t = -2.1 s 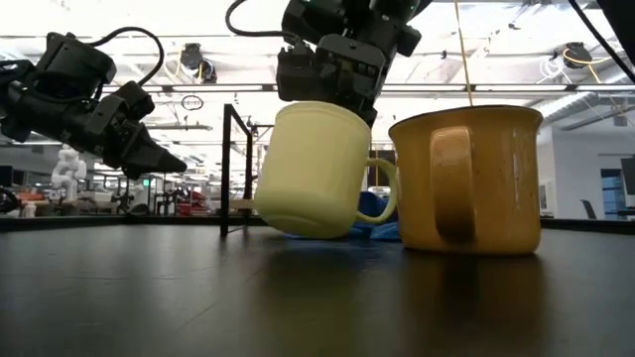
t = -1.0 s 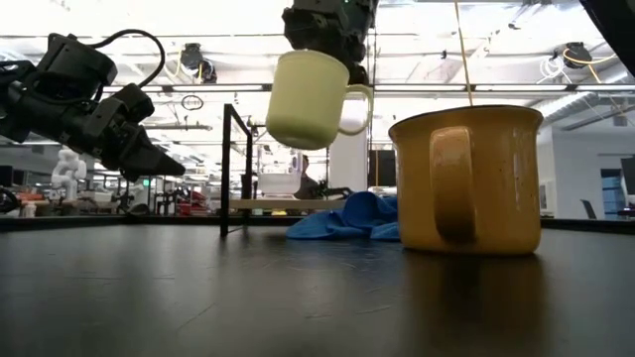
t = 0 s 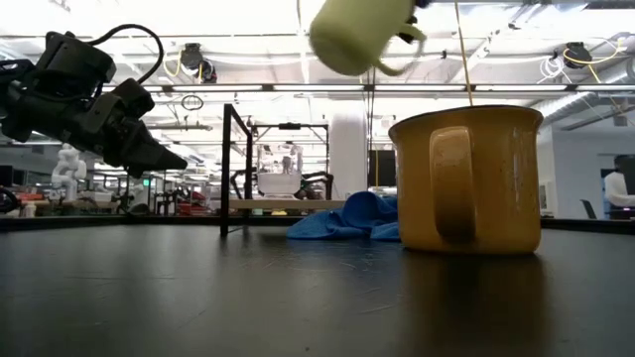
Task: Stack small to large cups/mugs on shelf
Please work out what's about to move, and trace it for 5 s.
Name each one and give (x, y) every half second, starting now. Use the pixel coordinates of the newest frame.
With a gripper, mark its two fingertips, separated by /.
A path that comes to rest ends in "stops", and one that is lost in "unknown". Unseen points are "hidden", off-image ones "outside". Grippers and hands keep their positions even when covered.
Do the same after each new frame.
pale yellow mug: (363, 26) (396, 45) (404, 66) (396, 87) (387, 109) (375, 131) (367, 137) (366, 140) (365, 146) (364, 152) (363, 159)
right gripper: (384, 18)/(389, 22) (417, 37)/(422, 41) (423, 57)/(428, 61) (411, 78)/(416, 81) (400, 99)/(405, 102) (387, 119)/(392, 121) (378, 124)/(383, 126) (377, 127)/(382, 129) (376, 133)/(381, 135) (374, 139)/(380, 141) (372, 146)/(379, 148)

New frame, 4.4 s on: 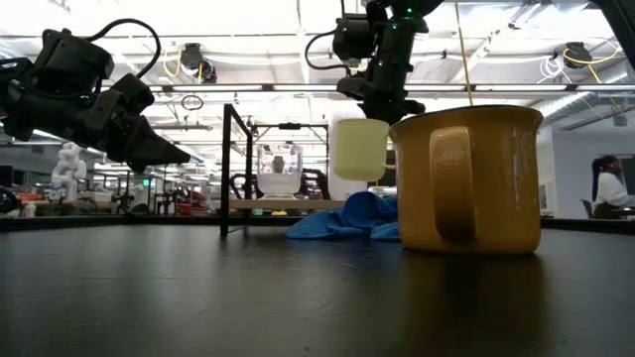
pale yellow mug: (364, 151) (363, 157) (363, 164) (362, 170) stops
left gripper: (190, 158)/(189, 156) (190, 158)/(188, 156) (190, 159)/(188, 156) (189, 160)/(187, 157) (189, 161)/(187, 158) (190, 159)/(188, 156) (196, 135)/(194, 133) (197, 108)/(195, 105) (195, 96)/(193, 94) (192, 94)/(190, 91) (188, 87)/(186, 84)
right gripper: (375, 138)/(380, 140) (372, 145)/(379, 147) (369, 151)/(379, 153) (366, 154)/(377, 156) (361, 140)/(374, 145) (364, 114)/(377, 122) (402, 57)/(408, 63) (431, 37)/(434, 40) (448, 36)/(451, 41) (473, 38)/(476, 42) (481, 65)/(484, 69)

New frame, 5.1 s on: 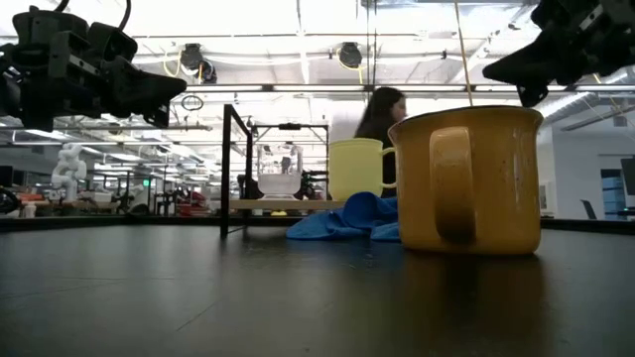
left gripper: (187, 85)/(185, 82) (188, 89)/(186, 86) (190, 93)/(188, 90) (190, 95)/(189, 92) (193, 80)/(192, 77) (208, 35)/(227, 56) (293, 41)/(302, 69) (378, 48)/(376, 82) (414, 74)/(402, 101) (430, 93)/(420, 119) (430, 120)/(415, 143)
right gripper: (482, 71)/(485, 75) (483, 79)/(486, 83) (484, 87)/(486, 91) (484, 92)/(486, 96) (484, 97)/(487, 101) (483, 83)/(486, 87) (484, 88)/(487, 91) (484, 92)/(487, 95) stops

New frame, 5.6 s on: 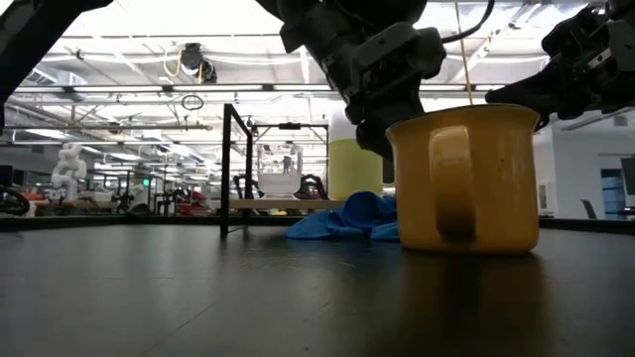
large orange mug: (464, 179) (440, 176) (452, 173) (453, 102) (443, 66) (443, 60) (427, 18) (429, 40) (433, 71) (423, 85) (419, 86)
left gripper: (427, 144)/(412, 166) (407, 154)/(402, 161) (418, 150)/(413, 156) (421, 93)/(416, 98) (410, 69)/(405, 74) (412, 61)/(407, 66) (400, 18)/(396, 23) (405, 38)/(401, 43) (411, 67)/(407, 71) (403, 78)/(399, 82) (395, 78)/(391, 83)
right gripper: (484, 95)/(487, 99) (485, 95)/(488, 99) (486, 95)/(489, 99) (486, 95)/(489, 99) (489, 98)/(492, 102) (504, 71)/(507, 76) (514, 66)/(517, 71) (513, 67)/(516, 72) (512, 73)/(515, 78) stops

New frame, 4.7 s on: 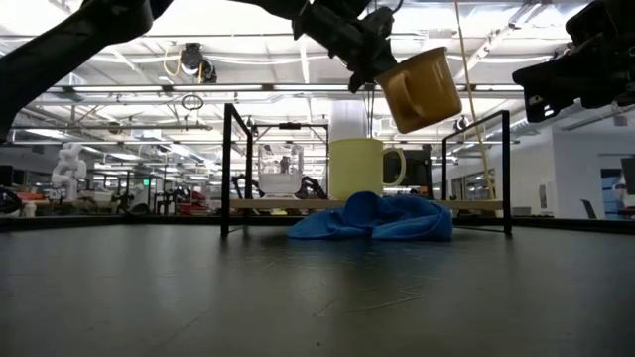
large orange mug: (419, 90) (421, 94) (429, 138) (433, 163) (437, 174) (440, 180) stops
left gripper: (400, 82)/(396, 86) (395, 84)/(391, 89) (404, 121)/(399, 127) (406, 144)/(401, 150) (410, 152)/(404, 158) (414, 147)/(406, 154) (418, 111)/(407, 114) (423, 74)/(409, 74) (412, 40)/(396, 38) (337, 18)/(326, 17) (267, 9)/(262, 8)

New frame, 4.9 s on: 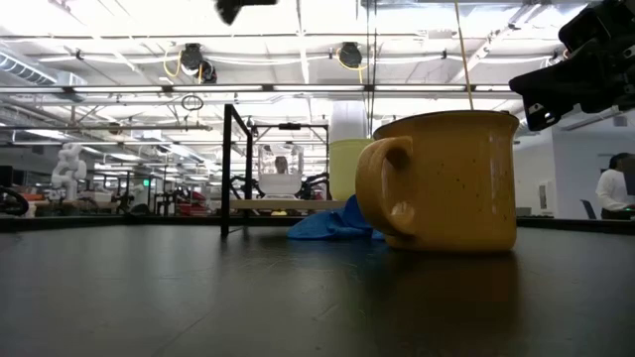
left gripper: (277, 1)/(271, 0) (230, 42)/(226, 40) (212, 61)/(209, 59) (202, 74)/(199, 72) (191, 67)/(189, 65) (179, 29)/(176, 27) (169, 33)/(167, 31) (161, 50)/(159, 47) (156, 53)/(154, 50) (154, 61)/(152, 58) (154, 65)/(152, 62)
right gripper: (509, 82)/(512, 87) (508, 77)/(511, 81) (508, 77)/(511, 82) (507, 79)/(510, 84) (507, 76)/(510, 81) (506, 66)/(509, 71) (506, 62)/(509, 67) (516, 42)/(519, 47) (505, 12)/(508, 15) (463, 27)/(467, 31) (449, 91)/(456, 96)

